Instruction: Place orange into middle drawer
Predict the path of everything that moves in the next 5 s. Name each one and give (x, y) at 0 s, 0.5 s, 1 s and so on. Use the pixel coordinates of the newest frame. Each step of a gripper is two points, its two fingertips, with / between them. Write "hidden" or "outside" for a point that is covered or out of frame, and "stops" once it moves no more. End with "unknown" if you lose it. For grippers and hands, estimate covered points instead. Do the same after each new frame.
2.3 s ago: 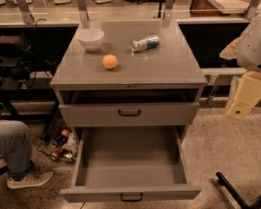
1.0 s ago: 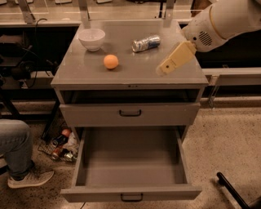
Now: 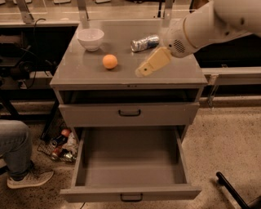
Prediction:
orange: (110, 62) (110, 62) (110, 62) (110, 62) (110, 62) (111, 61) (118, 53) (129, 55) (130, 59) (132, 74) (139, 100)
robot gripper with yellow fingers: (139, 75)/(137, 71) (113, 71)/(113, 67) (99, 70)/(100, 67) (96, 71)/(97, 67) (93, 71)/(93, 67) (102, 69)/(106, 60) (111, 61)/(115, 51) (123, 65)/(127, 53) (125, 70)/(129, 57) (127, 85)/(130, 72) (133, 111)/(137, 98)

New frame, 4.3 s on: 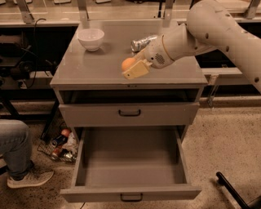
orange: (129, 65) (136, 92) (138, 106) (137, 114) (134, 129) (122, 151) (118, 160) (120, 162) (123, 161) (124, 159) (124, 157)
robot gripper with yellow fingers: (124, 76)/(128, 63) (131, 102)/(134, 89) (133, 116)/(136, 103) (132, 124)/(135, 111) (128, 140)/(132, 127) (117, 160)/(121, 148) (113, 168)/(117, 157) (115, 170)/(119, 159) (117, 167)/(122, 158) (118, 165)/(123, 156) (118, 162)/(124, 154)

